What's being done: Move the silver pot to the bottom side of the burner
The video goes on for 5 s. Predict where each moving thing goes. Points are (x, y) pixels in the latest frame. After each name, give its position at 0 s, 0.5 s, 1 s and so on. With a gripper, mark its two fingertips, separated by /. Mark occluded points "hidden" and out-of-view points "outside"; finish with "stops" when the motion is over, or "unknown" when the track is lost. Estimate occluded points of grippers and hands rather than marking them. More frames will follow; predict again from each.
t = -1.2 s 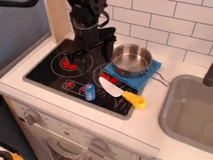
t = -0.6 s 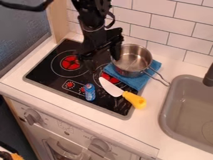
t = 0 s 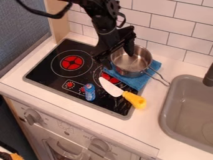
silver pot: (133, 62) (133, 62) (135, 62) (133, 57) (130, 52) (122, 48) (91, 51) (60, 54) (46, 68) (42, 70) (41, 71)
black robot gripper: (110, 69)/(131, 56) (112, 74)/(130, 64) (120, 74)/(127, 68) (116, 69)/(122, 64) (112, 65)/(118, 59) (102, 62)/(108, 56) (72, 65)/(77, 60) (42, 69)/(47, 63) (28, 83)/(33, 77) (24, 87)/(32, 80) (21, 90)/(39, 76)

